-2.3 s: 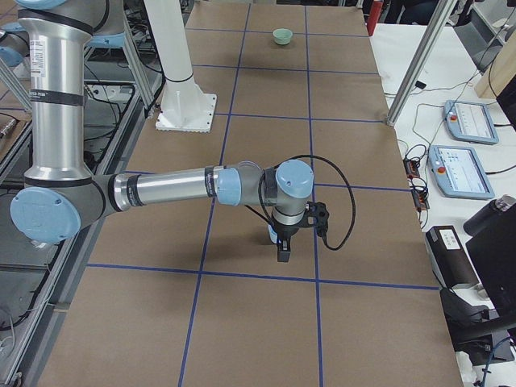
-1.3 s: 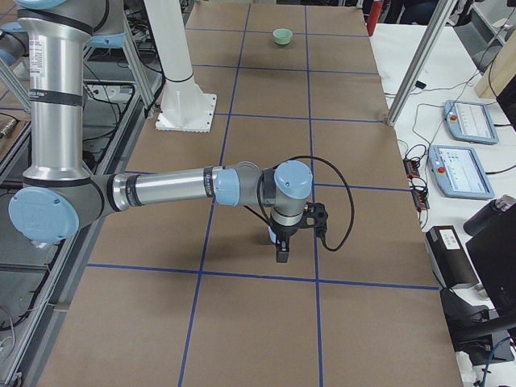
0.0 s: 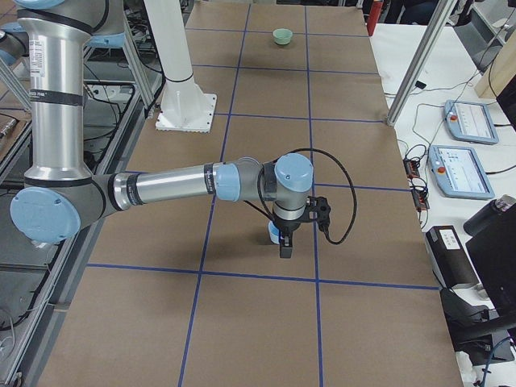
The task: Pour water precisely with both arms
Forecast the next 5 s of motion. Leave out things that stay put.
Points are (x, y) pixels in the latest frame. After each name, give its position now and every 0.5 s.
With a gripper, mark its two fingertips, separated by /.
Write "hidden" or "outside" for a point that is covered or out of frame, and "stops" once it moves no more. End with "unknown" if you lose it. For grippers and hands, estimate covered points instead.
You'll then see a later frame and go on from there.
pale green bowl: (282, 36) (282, 36) (282, 36) (282, 36) (282, 36) (282, 36) (286, 35) (295, 32) (299, 50) (300, 77) (301, 95)
robot's left gripper: outside outside/(294, 2) (294, 4)/(295, 10) (286, 18)/(286, 23) (280, 25)/(281, 30) (278, 30)/(278, 35) (278, 35)/(278, 36) (287, 32)/(287, 32) (308, 32)/(308, 32) (298, 71)/(298, 72) (295, 101)/(295, 101)
robot's right gripper: (283, 227)/(284, 254) (285, 222)/(286, 249) (282, 218)/(283, 245) (282, 216)/(283, 243) (282, 215)/(283, 242) (282, 216)/(283, 243) (282, 215)/(283, 243) (286, 213)/(287, 240) stops

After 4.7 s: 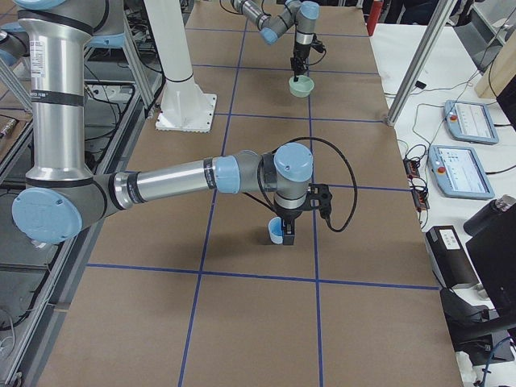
pale green bowl: (301, 86) (301, 98) (301, 111) stops
robot's left gripper: (295, 83)/(295, 83) (295, 105)/(295, 105) (296, 107)/(296, 108) (303, 90)/(309, 96) (303, 65)/(311, 73) (295, 53)/(302, 61) stops
robot's right gripper: (285, 214)/(287, 241) (286, 214)/(287, 241) (286, 214)/(287, 241) (290, 212)/(290, 239) (281, 220)/(279, 246) (268, 215)/(265, 239) (264, 212)/(259, 234) (261, 211)/(256, 232) (260, 217)/(256, 238) (262, 222)/(259, 242) (265, 224)/(262, 244)

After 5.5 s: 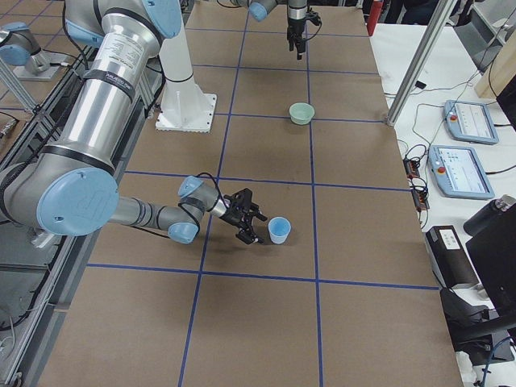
light blue cup: (279, 231) (279, 231) (279, 231) (279, 231) (279, 231) (279, 231) (279, 231) (280, 230) (284, 230) (287, 229) (303, 206)
robot's right gripper: (267, 221)/(264, 242) (268, 220)/(266, 241) (269, 222)/(268, 242) (270, 222)/(269, 242) (270, 222)/(270, 242) (273, 224)/(272, 244) (277, 222)/(276, 242) (283, 223)/(283, 242) (285, 224)/(285, 243) (289, 227)/(289, 242) (304, 207)/(308, 222)

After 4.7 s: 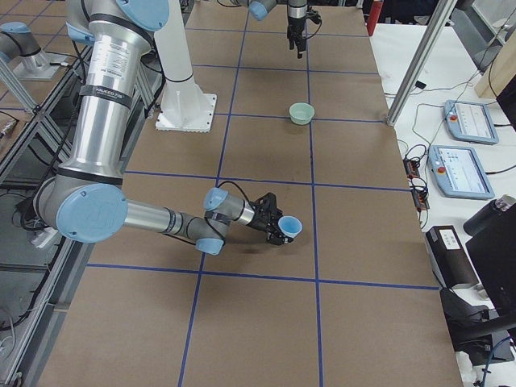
light blue cup: (289, 229) (309, 195) (315, 162) (310, 129) (305, 115) (301, 113) (296, 111) (294, 109) (294, 106) (294, 103) (293, 101)
robot's left gripper: (292, 51)/(299, 59) (291, 42)/(296, 50) (294, 30)/(296, 38) (297, 22)/(299, 30) (297, 19)/(298, 28) (297, 16)/(298, 25) (298, 15)/(299, 24) stops
robot's right gripper: (292, 225)/(293, 240) (310, 194)/(315, 208) (324, 147)/(335, 156) (311, 119)/(322, 126) (294, 112)/(305, 118) (286, 108)/(297, 112) (288, 110)/(300, 113) (289, 112)/(301, 115) (290, 109)/(302, 111) stops

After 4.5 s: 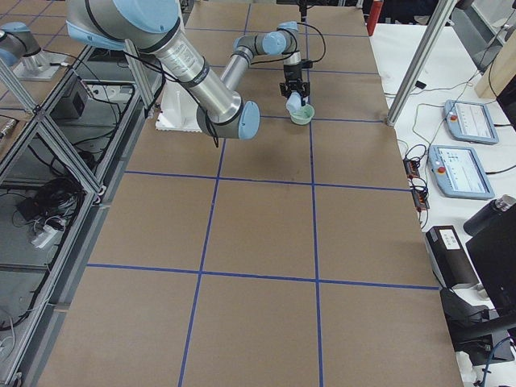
light blue cup: (294, 102) (293, 101) (292, 100) (291, 98) (294, 109) (298, 129) (293, 156) (286, 183) (280, 210) (277, 217) (275, 220)
robot's right gripper: (290, 107)/(302, 107) (289, 108)/(302, 107) (289, 105)/(302, 102) (289, 102)/(301, 101) (292, 100)/(303, 102) (298, 124)/(304, 133) (301, 181)/(302, 194) (295, 205)/(294, 219) (286, 211)/(285, 225) (282, 217)/(281, 231) (279, 221)/(279, 235)

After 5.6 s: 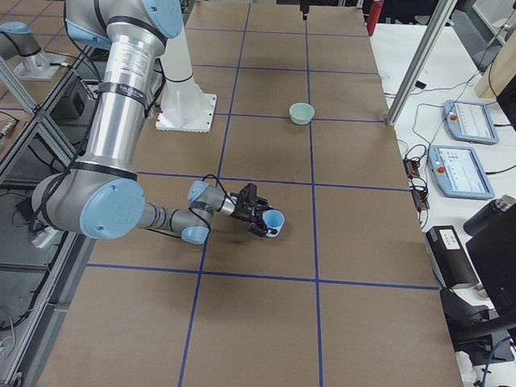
pale green bowl: (302, 114) (302, 114) (302, 114) (302, 114) (302, 114) (302, 114) (302, 114) (302, 114) (302, 112) (305, 95) (308, 77)
robot's left gripper: (302, 12)/(304, 21) (302, 12)/(304, 21) (302, 12)/(304, 20) (305, 13)/(307, 21) (312, 23)/(315, 30) (303, 56)/(306, 63) (298, 87)/(301, 95) (300, 101)/(303, 109) (299, 107)/(301, 111) (305, 104)/(305, 104) (307, 77)/(307, 77)
robot's right gripper: (278, 214)/(278, 233) (276, 212)/(277, 231) (276, 204)/(279, 223) (289, 206)/(294, 226) (308, 210)/(317, 233) (303, 224)/(312, 250) (291, 230)/(297, 257) (288, 232)/(294, 259) (289, 231)/(296, 258) (290, 230)/(297, 257) (287, 236)/(293, 263)

